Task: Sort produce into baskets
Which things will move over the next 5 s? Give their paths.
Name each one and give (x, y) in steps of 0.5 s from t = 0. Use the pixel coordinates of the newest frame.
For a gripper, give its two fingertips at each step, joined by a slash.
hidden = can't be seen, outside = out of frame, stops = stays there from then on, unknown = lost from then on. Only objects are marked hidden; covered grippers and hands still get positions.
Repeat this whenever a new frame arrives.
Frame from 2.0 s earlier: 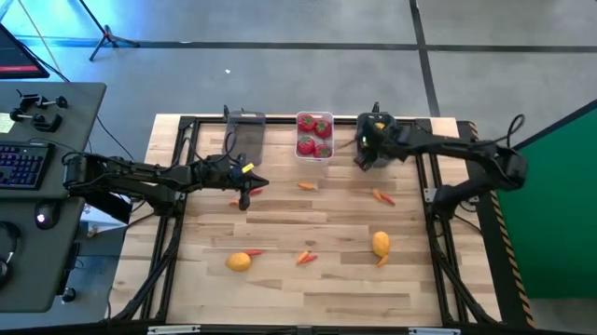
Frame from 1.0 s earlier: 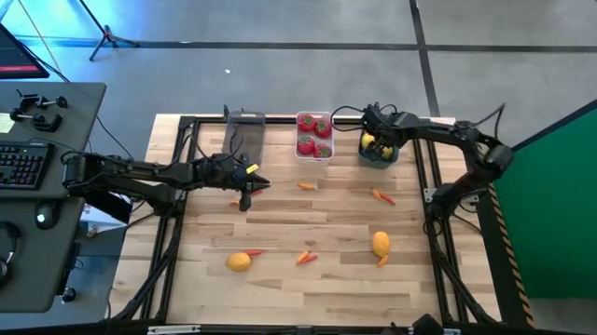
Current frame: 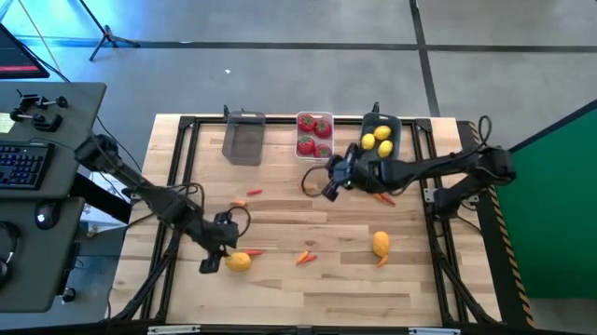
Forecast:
golden potato: (239, 262) (240, 262) (247, 262) (252, 262) (254, 263) (255, 265) hidden (268, 246) (278, 234) (284, 229) (288, 229)
robot's left gripper: (236, 249)/(233, 258) (233, 252)/(232, 267) (239, 254)/(237, 268) (240, 256)/(240, 257) (250, 253)/(243, 265) (259, 255)/(245, 266) (263, 252)/(253, 260) (269, 241)/(263, 250) (278, 229)/(275, 236) (281, 228)/(278, 234) (287, 225)/(284, 231)
robot's right gripper: (325, 166)/(325, 165) (323, 175)/(323, 175) (324, 175)/(324, 175) (324, 184)/(324, 184) (324, 190)/(324, 190) (326, 190)/(326, 190) (326, 191)/(326, 191) (318, 212)/(318, 211) (304, 236)/(302, 219) (298, 237)/(293, 217) (289, 240)/(283, 220)

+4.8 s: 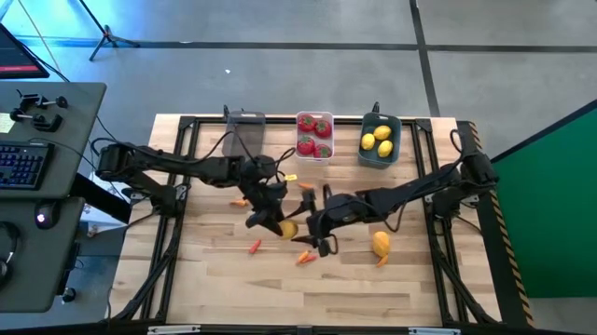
golden potato: (287, 229) (289, 228) (304, 210) (343, 174) (375, 145) (377, 147) hidden hidden (380, 157) stops
golden potato: (381, 244) (381, 244) (381, 244) (381, 244) (381, 244) (381, 244) (381, 244) (381, 244) (381, 244) (381, 244) (379, 222)
robot's left gripper: (286, 227)/(283, 232) (288, 223)/(284, 230) (301, 199)/(295, 215) (303, 190)/(299, 207) stops
robot's right gripper: (292, 238)/(286, 218) (288, 237)/(283, 223) (303, 214)/(302, 200) (345, 154)/(352, 145) (367, 141)/(376, 136) (372, 145)/(383, 138) (369, 145)/(383, 135) (362, 182)/(370, 172) (374, 224)/(388, 215) (374, 240)/(390, 233) (373, 243)/(384, 236)

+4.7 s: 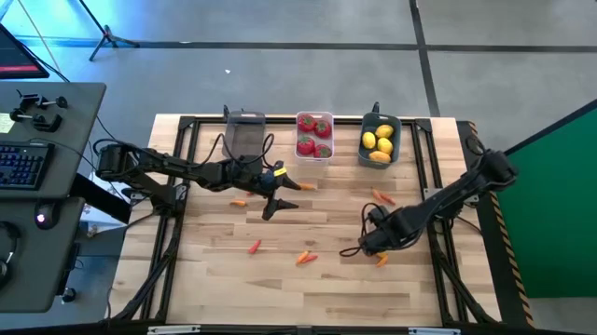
golden potato: (381, 245) (378, 207) (375, 169) (373, 141) (372, 134) stops
robot's left gripper: (301, 190)/(299, 207) (297, 191)/(296, 203) (294, 191)/(293, 202) (294, 196)/(292, 207) (294, 196)/(292, 207) (292, 198)/(290, 208) (268, 198)/(268, 209) (255, 189)/(256, 199) (253, 187)/(254, 195) (258, 187)/(258, 187) (248, 144)/(248, 144)
robot's right gripper: (373, 242)/(388, 235) (373, 242)/(381, 237) (360, 182)/(368, 177) (371, 129)/(379, 125) (369, 126)/(381, 121) (358, 132)/(368, 124) (335, 161)/(336, 160) (327, 170)/(328, 168) stops

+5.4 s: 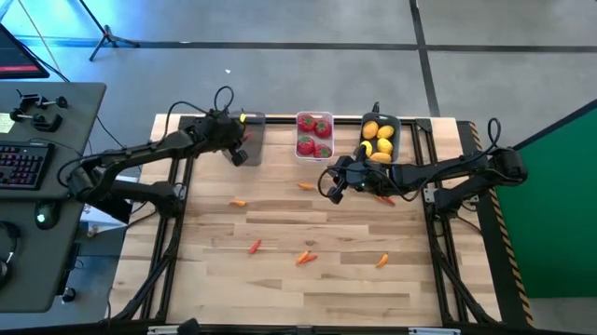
small red carrot: (246, 137) hidden hidden (246, 151) stops
small orange carrot: (302, 257) (302, 257) (302, 257) (302, 258) (300, 253) (283, 208) (257, 148) (247, 143) (250, 150) stops
small red carrot: (309, 259) (309, 259) (309, 259) (309, 259) (320, 273) stops
robot's left gripper: (244, 137)/(245, 138) (249, 135)/(250, 137) (258, 151)/(258, 151) (258, 158)/(258, 158) (258, 160)/(258, 160) (257, 168)/(257, 168) (248, 163)/(248, 163) (243, 156)/(243, 156) stops
robot's right gripper: (326, 169)/(327, 168) (321, 179)/(322, 176) (311, 236)/(310, 226) (305, 257)/(302, 247) (304, 252)/(302, 248) (285, 210)/(285, 210) (264, 148)/(264, 148) (252, 142)/(252, 142) (251, 148)/(256, 141) (261, 138)/(261, 137) (284, 164)/(284, 164)

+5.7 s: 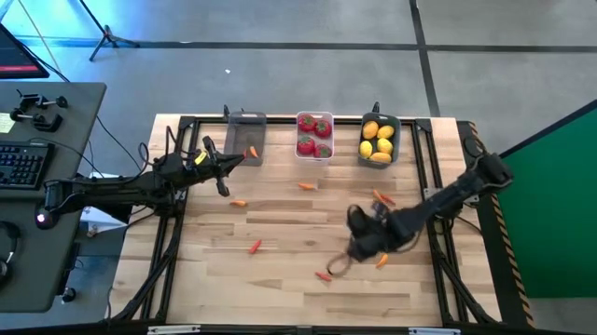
small orange carrot: (382, 261) hidden hidden hidden hidden (285, 194) hidden hidden hidden (261, 143) (261, 143)
robot's right gripper: (353, 226)/(353, 226) (373, 263)/(374, 256) (384, 266)/(382, 256) (383, 263)/(382, 254) (348, 253)/(348, 252) (289, 197)/(289, 197) (255, 150)/(255, 150) (252, 143)/(253, 142) (251, 143)/(254, 139) (273, 142)/(274, 142) (332, 174)/(332, 174)

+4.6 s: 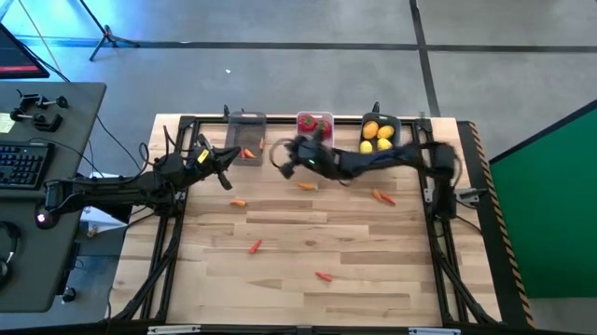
small red carrot: (387, 198) hidden hidden hidden hidden hidden hidden hidden hidden hidden (252, 151)
robot's left gripper: (241, 148)/(241, 148) (241, 148)/(241, 148) (241, 148)/(241, 148) (244, 155)/(244, 155) (245, 156)/(245, 156) (245, 157)/(245, 157) (245, 158)/(245, 158) (245, 157)/(245, 157) (244, 156)/(244, 156) (242, 152)/(242, 152) (236, 162)/(236, 162)
robot's right gripper: (284, 144)/(284, 144) (345, 180)/(345, 180) (382, 197)/(384, 195) (386, 199)/(390, 195) (387, 200)/(388, 199) (371, 190)/(371, 190) (304, 173)/(304, 173) (264, 144)/(264, 144) (253, 140)/(253, 140) (251, 146)/(254, 142) (257, 140)/(257, 140)

